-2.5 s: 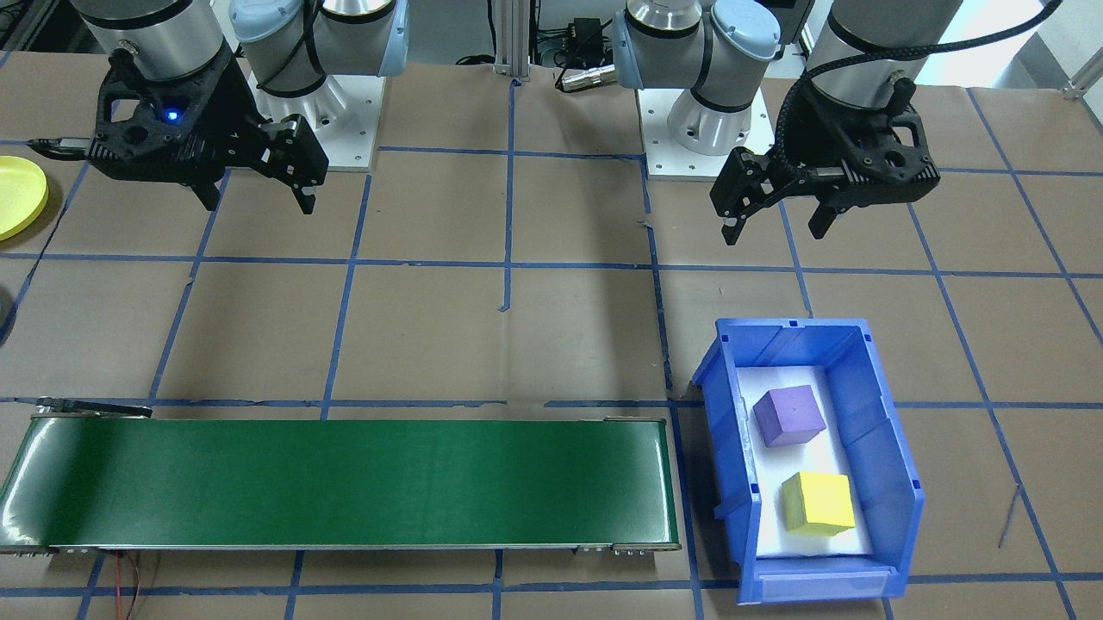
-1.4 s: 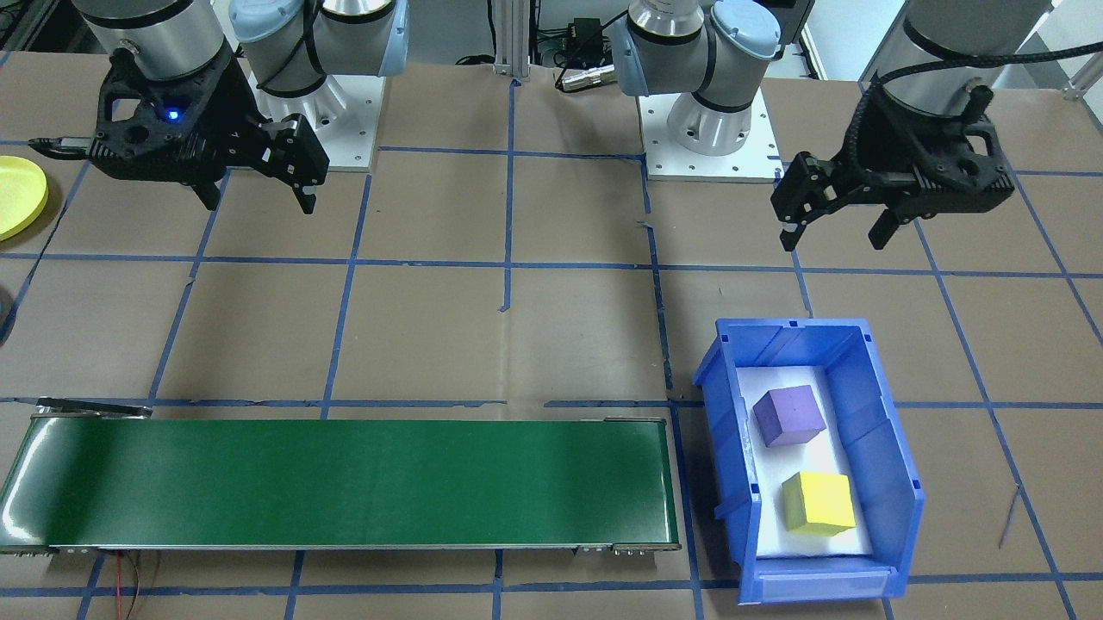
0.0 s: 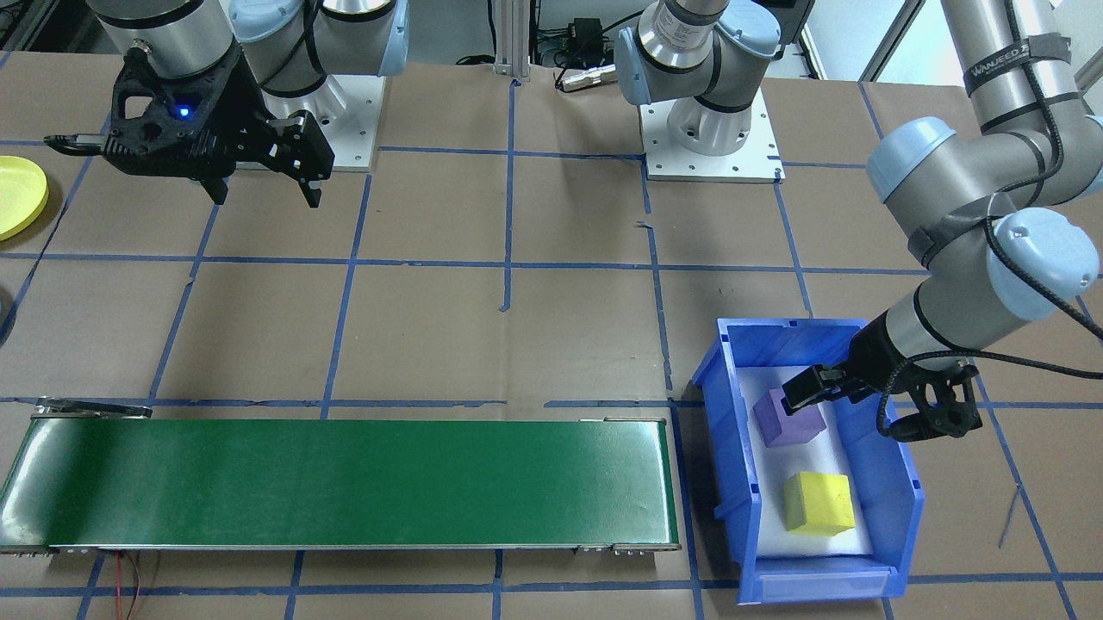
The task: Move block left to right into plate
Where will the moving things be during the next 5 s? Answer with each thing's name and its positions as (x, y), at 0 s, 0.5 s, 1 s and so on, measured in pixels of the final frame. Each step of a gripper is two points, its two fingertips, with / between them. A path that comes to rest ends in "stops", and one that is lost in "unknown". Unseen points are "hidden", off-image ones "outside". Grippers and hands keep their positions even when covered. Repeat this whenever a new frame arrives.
purple block: (789, 415) (789, 415) (789, 415) (797, 408) (800, 390) (769, 379) (692, 424) (616, 468) (590, 472) (565, 476) (538, 478)
right gripper: (788, 405)/(834, 396) (776, 410)/(826, 405) (764, 416)/(818, 414) (772, 413)/(826, 407) (781, 393)/(840, 381) (742, 378)/(814, 369) (667, 418)/(729, 420) (591, 458)/(645, 472) (686, 476)/(753, 483) (781, 493)/(861, 495) (803, 501)/(875, 500)

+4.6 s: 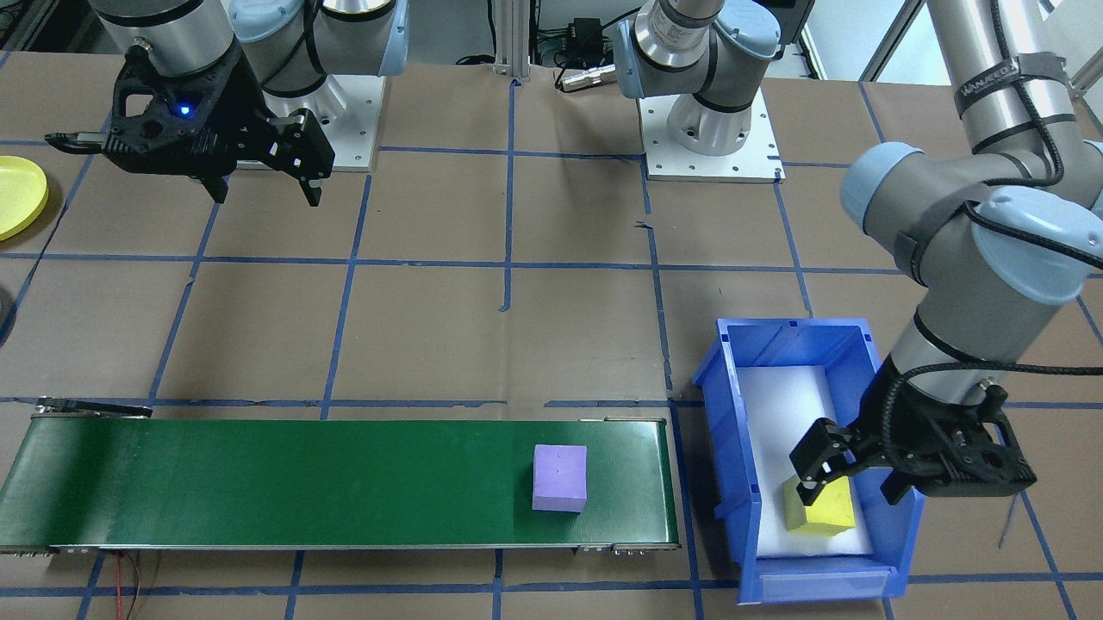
purple block: (558, 477) (531, 478) (505, 479) (477, 479) (449, 479) (421, 479) (395, 479) (368, 479) (342, 479) (317, 479) (291, 479)
yellow block: (819, 503) (819, 503) (819, 503) (831, 501) (847, 498) (838, 495) (746, 493) (654, 491) (591, 488) (567, 487) (543, 486)
left gripper: (221, 201)/(315, 205) (220, 202)/(315, 206) (219, 203)/(314, 206) (218, 204)/(313, 207) (218, 204)/(312, 208) (212, 205)/(308, 208) (191, 204)/(291, 208) (170, 204)/(273, 207) (142, 244)/(220, 246) (103, 337)/(119, 337) (75, 413)/(39, 412)
right gripper: (805, 498)/(888, 498) (802, 502)/(871, 501) (799, 507)/(855, 504) (812, 506)/(867, 501) (832, 504)/(889, 496) (823, 500)/(882, 493) (726, 490)/(786, 496) (629, 480)/(690, 499) (599, 442)/(668, 467) (657, 370)/(741, 389) (706, 306)/(802, 319)

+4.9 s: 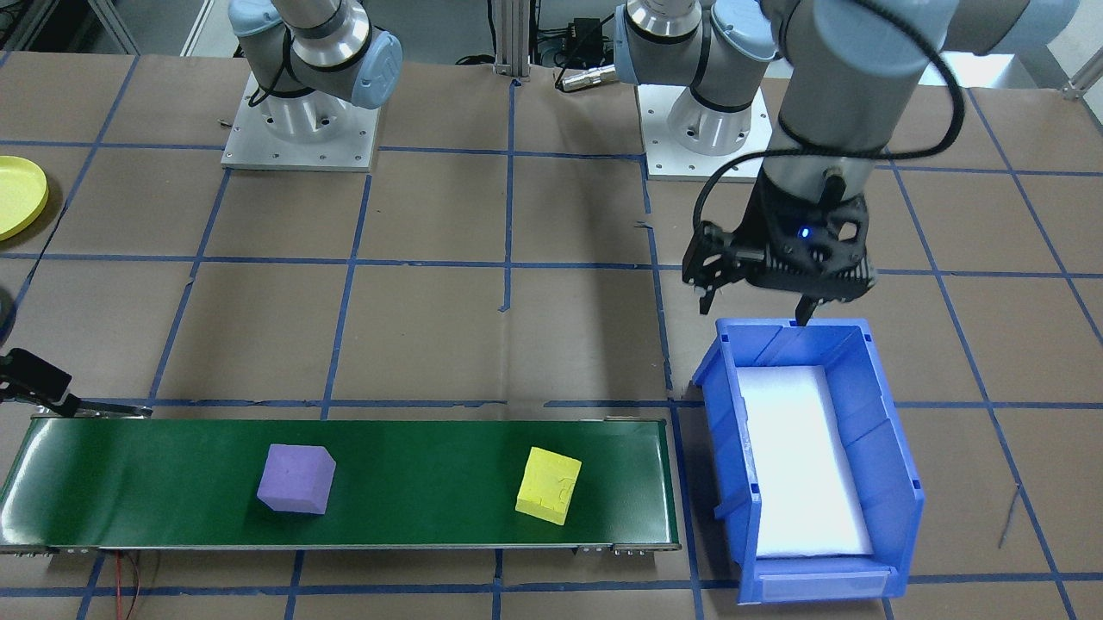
purple block: (296, 479) (269, 479) (242, 479) (215, 479) (190, 478) (164, 477) (139, 477) (114, 477) (96, 477) hidden hidden
yellow block: (548, 486) (522, 486) (495, 486) (469, 486) (444, 485) (419, 484) (394, 484) (369, 484) (344, 484) (318, 484) (290, 484)
left gripper: (72, 412)/(38, 410) (85, 419)/(42, 421) (97, 426)/(45, 432) (106, 433)/(47, 442) (100, 440)/(41, 449) (95, 446)/(35, 456) (93, 457)/(38, 464) (96, 475)/(55, 476) (107, 485)/(57, 481) outside outside
right gripper: (703, 312)/(800, 325) (717, 280)/(813, 292) (731, 249)/(827, 258) (744, 224)/(839, 231) (749, 225)/(844, 232) (754, 225)/(848, 232) (757, 226)/(852, 232) (758, 226)/(853, 231) (758, 226)/(853, 231) (763, 227)/(857, 232) (770, 229)/(864, 233)

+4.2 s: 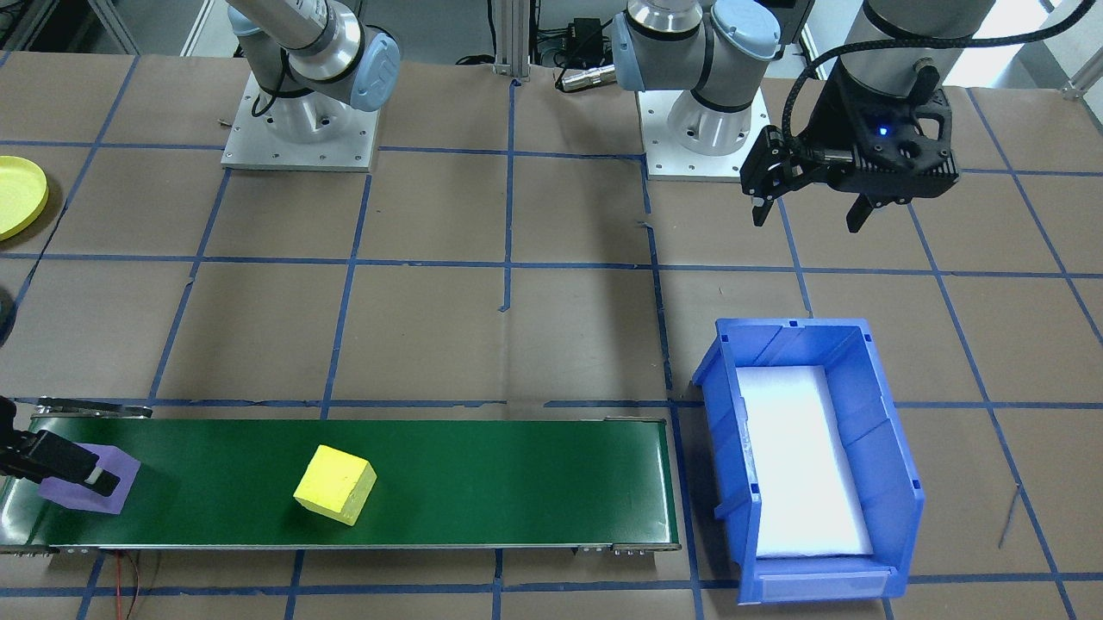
yellow block: (334, 484) (306, 484) (278, 484) (250, 484) (224, 484) (197, 484) (169, 484) (142, 483) (115, 483) (95, 483) (82, 485)
left gripper: (114, 487)/(55, 482) outside outside outside outside outside outside outside (57, 441)/(5, 444) (62, 450)/(10, 452) (71, 466)/(18, 465)
right gripper: (758, 226)/(853, 231) (766, 228)/(860, 232) (773, 230)/(867, 234) (780, 232)/(873, 236) (779, 233)/(872, 237) (778, 234)/(871, 237) (781, 230)/(874, 234) (784, 226)/(878, 230) stops

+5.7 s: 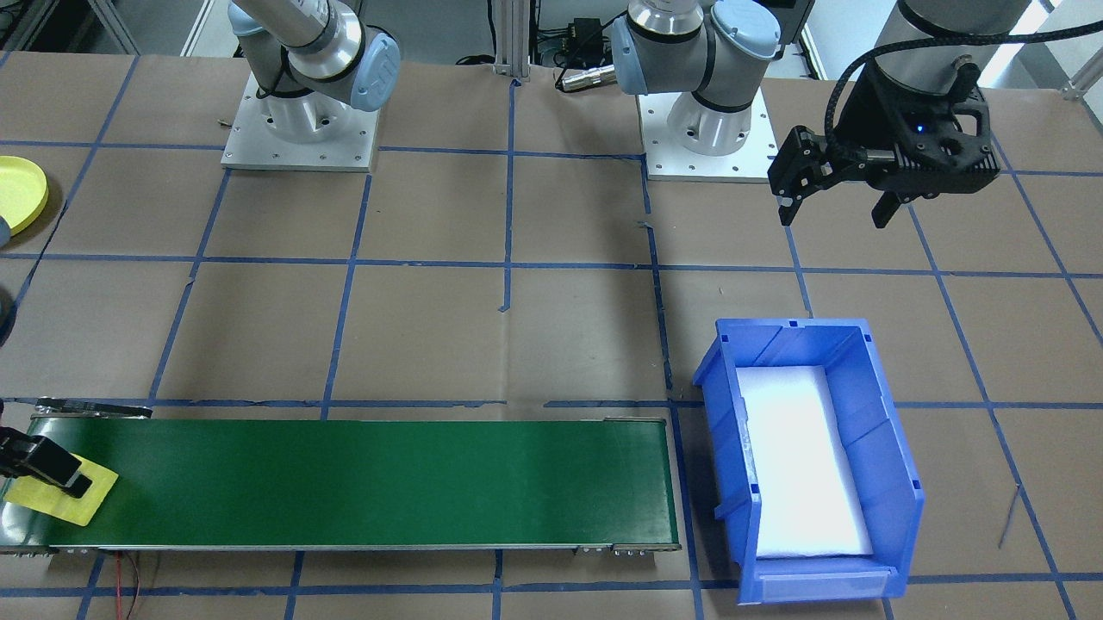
yellow block: (62, 487) hidden hidden hidden hidden hidden (10, 184) stops
left gripper: (84, 489)/(29, 484) outside outside outside outside outside outside outside outside (53, 203)/(149, 176) (156, 198)/(250, 183)

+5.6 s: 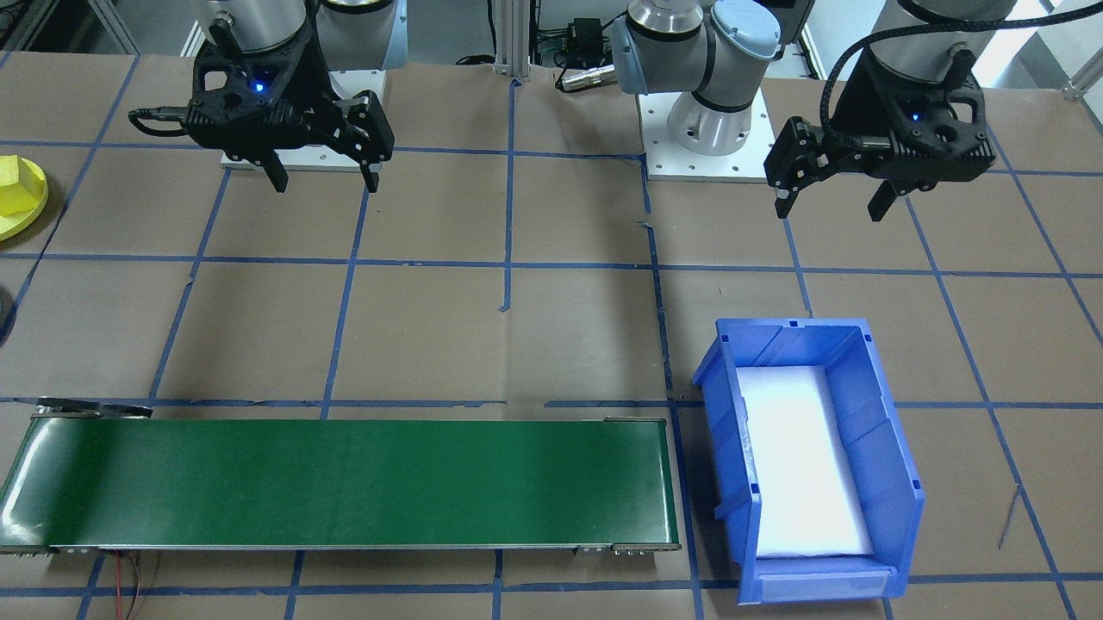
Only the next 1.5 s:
left gripper: (281, 191)/(372, 191) (276, 201)/(370, 201) (271, 210)/(368, 210) (266, 220)/(366, 220)

